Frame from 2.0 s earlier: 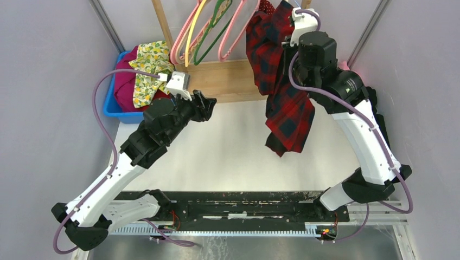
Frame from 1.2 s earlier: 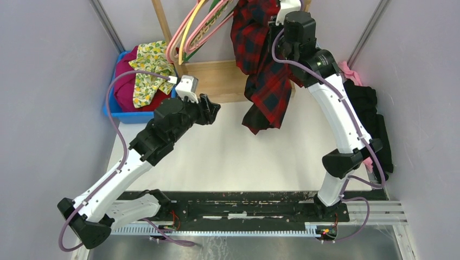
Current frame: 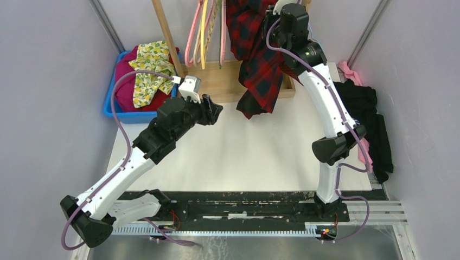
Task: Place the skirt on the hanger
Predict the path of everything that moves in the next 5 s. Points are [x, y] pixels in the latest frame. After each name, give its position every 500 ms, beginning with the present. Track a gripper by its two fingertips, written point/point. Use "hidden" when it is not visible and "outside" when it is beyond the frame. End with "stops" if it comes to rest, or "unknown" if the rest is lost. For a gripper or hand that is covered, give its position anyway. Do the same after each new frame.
red plaid skirt: [258, 48] [257, 48] [257, 49] [258, 49] [260, 51] [262, 54] [263, 57] [263, 57] [263, 57] stops
red polka-dot garment: hidden hidden [300, 45] [303, 47] [305, 50] [306, 52] stops
robot's left gripper: [210, 104]/[221, 106] [212, 105]/[223, 107] [212, 106]/[223, 108] [212, 113]/[223, 115] [211, 116]/[221, 118] [212, 118]/[222, 120] [213, 119]/[222, 121] [214, 120]/[224, 122] [215, 120]/[225, 121] [235, 122]/[245, 124] [263, 111]/[277, 115]
robot's right gripper: [264, 22]/[267, 22] [265, 27]/[270, 27] [271, 44]/[282, 44] [271, 73]/[281, 72] [280, 79]/[280, 79] [280, 93]/[280, 93] [280, 99]/[280, 99] [279, 107]/[279, 107] [272, 113]/[281, 110] [305, 94]/[318, 96] [310, 96]/[319, 102]

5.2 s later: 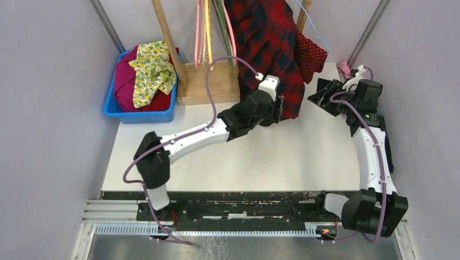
red plaid skirt: [266, 55] [266, 55] [266, 55] [266, 55] [265, 55] [261, 56] [251, 58] [241, 61] [242, 62] [247, 62] [252, 62]
red polka-dot garment: [306, 53] [306, 53] [306, 53] [306, 53] [306, 53] [304, 55] [303, 54] [301, 53] [299, 52] [298, 50] [296, 49]
robot's left gripper: [268, 106]/[281, 110] [253, 103]/[253, 103] [250, 94]/[266, 101] [255, 97]/[271, 105] [266, 94]/[266, 94] [247, 87]/[247, 87] [214, 75]/[214, 75] [196, 66]/[196, 66] [215, 82]/[215, 82] [229, 96]/[229, 96] [240, 115]/[240, 115]
robot's right gripper: [309, 98]/[318, 103] [307, 99]/[314, 104] [306, 97]/[314, 103] [305, 99]/[312, 104] [306, 97]/[313, 103] [305, 98]/[312, 103] [305, 98]/[312, 103] [305, 95]/[311, 101] [300, 80]/[305, 85] [295, 78]/[300, 83] [288, 79]/[293, 83]

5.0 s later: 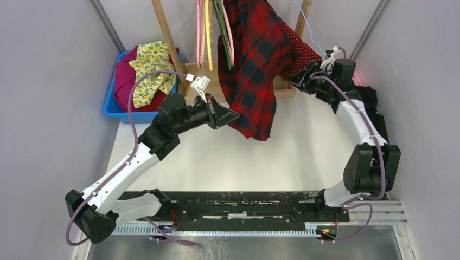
red plaid skirt: [252, 62] [253, 65] [253, 65] [257, 64] [261, 63] [262, 63] [262, 62] [263, 62] [262, 62] [262, 64] [258, 72]
red polka-dot garment: [296, 49] [295, 47] [295, 47] [299, 49] [303, 51] [304, 50] [302, 47] [302, 46] [302, 46] [302, 49] [301, 59]
wooden clothes rack: [234, 47] [234, 47] [234, 47] [234, 47] [234, 47] [234, 47] [234, 47] [234, 47] [234, 47] [234, 50] [235, 58]
pink hanger: [200, 25] [200, 25] [199, 25] [199, 25] [200, 25] [200, 25] [200, 24] [203, 23] [201, 23] [202, 25] [201, 35]
beige hanger: [207, 24] [208, 24] [207, 24] [207, 24] [208, 24] [209, 24] [210, 24] [213, 24] [213, 24] [213, 26] [212, 36]
yellow hanger: [208, 27] [212, 27] [210, 27] [211, 27] [211, 27] [212, 27] [214, 26] [219, 25] [221, 24] [221, 26] [219, 37]
green hanger: [222, 27] [224, 27] [223, 27] [223, 27] [224, 27] [224, 26] [226, 26] [230, 25] [233, 24] [232, 27] [228, 38]
pink hanger: [226, 24] [229, 24] [229, 24] [230, 24] [231, 24] [231, 24] [232, 24] [236, 22] [239, 22] [237, 24] [234, 35]
robot's left gripper: [239, 114]/[239, 114] [244, 123]/[244, 123] [241, 123]/[241, 123] [227, 122]/[237, 123] [212, 110]/[223, 109] [205, 109]/[216, 107] [202, 93]/[211, 90] [204, 92]/[211, 89] [207, 92]/[212, 90] [207, 94]/[212, 92] [210, 102]/[215, 101]
robot's right gripper: [288, 79]/[293, 83] [286, 78]/[291, 82] [286, 78]/[291, 82] [289, 89]/[297, 93] [291, 100]/[299, 105] [294, 89]/[301, 93] [289, 83]/[296, 86] [290, 87]/[295, 90] [291, 88]/[295, 89] [292, 91]/[295, 93] [293, 101]/[296, 103]

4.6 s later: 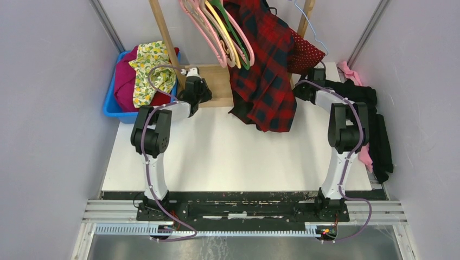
red plaid skirt: [262, 65] [256, 74] [253, 80] [253, 80] [251, 75] [249, 69] [249, 69] [249, 69] [251, 69] [257, 71] [262, 72]
red polka-dot garment: [302, 51] [300, 62] [300, 70] [299, 73] [293, 68] [290, 63] [290, 65] stops
wooden clothes rack: [234, 52] [235, 61] [236, 66] [236, 66] [237, 62] stops
blue wire hanger: [307, 22] [305, 34] [304, 41] [304, 45] [298, 44] stops
pink hanger: [201, 27] [200, 38] [198, 46] [195, 47] [193, 41] [192, 32] [193, 31] [193, 31] [193, 31] [194, 33] [197, 33]
beige hanger: [212, 27] [212, 39] [209, 46] [206, 47] [205, 41] [205, 33] stops
yellow hanger: [221, 28] [218, 41] [214, 48] [210, 49] [207, 43] [205, 36] [205, 34] [204, 34] [204, 35] [206, 36] [211, 37]
green hanger: [231, 29] [227, 41] [224, 48] [222, 49] [221, 43] [219, 36] [218, 35] [217, 35] [217, 35] [220, 37] [223, 38]
pink hanger: [236, 26] [233, 38] [230, 46] [227, 47] [224, 41] [223, 35] [222, 34] [221, 34] [221, 34] [224, 35] [228, 36]
robot's left gripper: [207, 95]/[212, 93] [213, 105]/[218, 104] [211, 112]/[219, 111] [208, 102]/[215, 100] [221, 77]/[225, 75] [227, 59]/[229, 56] [223, 87]/[228, 84] [221, 93]/[227, 92] [229, 97]/[234, 97] [241, 104]/[246, 104] [251, 107]/[256, 108]
robot's right gripper: [292, 93]/[295, 95] [294, 106]/[297, 107] [292, 117]/[299, 120] [298, 119]/[307, 122] [298, 123]/[307, 124] [295, 127]/[305, 128] [295, 133]/[304, 134] [296, 139]/[305, 139] [298, 132]/[307, 132] [295, 109]/[304, 110] [295, 95]/[304, 96]

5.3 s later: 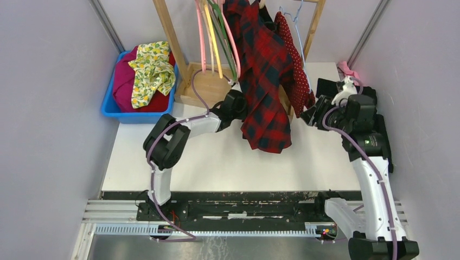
red plaid skirt: [262, 72] [256, 71] [252, 70] [252, 70] [253, 70] [259, 73] [264, 75] [268, 76] stops
red polka-dot garment: [294, 65] [292, 66] [290, 66] [288, 63] [289, 63] [295, 65] [302, 68] stops
blue wire hanger: [297, 43] [296, 44] [295, 43] [293, 40] [294, 40] [300, 41] [306, 42] stops
pink hanger: [201, 32] [201, 32] [200, 33] [199, 33] [198, 36] [202, 39] [206, 42] [209, 45] stops
beige hanger: [208, 33] [209, 33] [209, 33] [208, 34] [207, 37] [213, 40] [218, 43] [223, 45] stops
yellow hanger: [213, 37] [213, 37] [213, 37] [212, 37] [211, 39] [218, 42] [225, 45] [231, 47] [232, 47] [230, 47] [227, 48]
green hanger: [224, 38] [223, 38] [223, 37] [222, 37] [222, 40] [230, 43] [237, 45] [242, 47] [243, 47] [241, 47] [239, 47]
pink hanger: [229, 36] [228, 36] [227, 36] [226, 36] [226, 38] [236, 40] [245, 41] [251, 42] [250, 42] [248, 43] [246, 44]
robot's left gripper: [244, 111]/[252, 111] [224, 110]/[232, 110] [207, 97]/[215, 96] [205, 94]/[211, 93] [205, 98]/[210, 98] [214, 105]/[218, 106] [217, 111]/[224, 111] [209, 111]/[217, 110] [205, 113]/[213, 112] stops
robot's right gripper: [301, 114]/[311, 116] [294, 129]/[303, 133] [290, 109]/[298, 114] [289, 112]/[294, 115] [290, 111]/[295, 114] [297, 106]/[301, 108] [307, 106]/[313, 112] [322, 103]/[334, 111] [326, 94]/[337, 98] [284, 27]/[291, 27] [241, 25]/[248, 24]

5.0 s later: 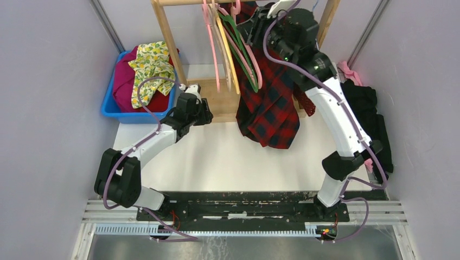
red plaid skirt: [268, 76] [268, 76] [268, 76] [267, 75] [266, 74] [264, 73] [264, 73] [263, 72] [261, 70] stops
pink hanger: [211, 45] [207, 46] [208, 46] [189, 45] [171, 44] [185, 46] [192, 45] [195, 42] [192, 38] [178, 38] [180, 34]
beige hanger: [221, 46] [218, 46] [219, 46] [198, 45] [181, 44] [196, 47] [200, 46] [201, 43] [198, 39] [189, 39] [191, 36]
yellow hanger: [227, 48] [222, 49] [226, 49] [199, 46] [179, 45] [194, 49] [205, 48] [207, 43] [200, 39] [184, 39] [183, 34]
green hanger: [239, 47] [234, 48] [232, 48] [205, 46] [187, 45] [202, 49] [208, 47] [210, 43] [203, 39] [194, 39] [195, 36]
pink hanger: [246, 44] [241, 45] [236, 45] [208, 45] [188, 44] [204, 46] [210, 45] [212, 40] [205, 38] [196, 38] [198, 36]
robot's left gripper: [204, 116]/[212, 116] [205, 116]/[213, 115] [205, 116]/[213, 115] [206, 117]/[213, 116] [208, 122]/[216, 121] [224, 115]/[232, 115] [222, 91]/[227, 88] [232, 65]/[233, 63] [233, 54]/[233, 52] [235, 51]/[236, 49] [238, 50]/[239, 48]
robot's right gripper: [239, 25]/[246, 24] [233, 15]/[243, 14] [213, 12]/[225, 9] [187, 19]/[200, 13] [183, 38]/[197, 30] [253, 45]/[271, 41] [292, 79]/[312, 75] [292, 104]/[312, 100] [293, 110]/[312, 107] [293, 113]/[311, 110] [292, 115]/[310, 112]

